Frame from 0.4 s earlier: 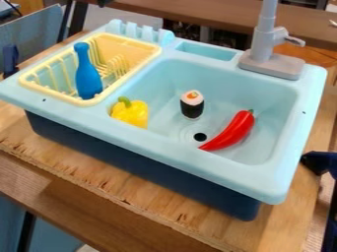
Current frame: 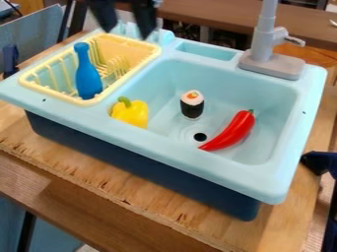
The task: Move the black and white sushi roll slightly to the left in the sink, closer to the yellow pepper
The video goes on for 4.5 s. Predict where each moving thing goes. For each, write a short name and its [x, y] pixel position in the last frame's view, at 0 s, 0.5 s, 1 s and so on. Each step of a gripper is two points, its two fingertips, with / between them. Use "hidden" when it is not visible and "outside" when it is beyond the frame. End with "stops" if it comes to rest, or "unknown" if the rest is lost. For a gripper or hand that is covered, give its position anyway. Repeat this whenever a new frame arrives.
black and white sushi roll: [192, 105] [192, 105] [192, 105] [192, 105] [192, 105] [189, 104] [181, 107] [175, 111] stops
black robot gripper: [108, 31]/[144, 38] [134, 50]/[166, 59] [160, 69]/[188, 80] [173, 89]/[199, 100] [177, 104]/[201, 115] [179, 109]/[197, 117] [174, 113]/[188, 119] [168, 117]/[182, 123] [166, 116]/[186, 126] [167, 99]/[190, 113]

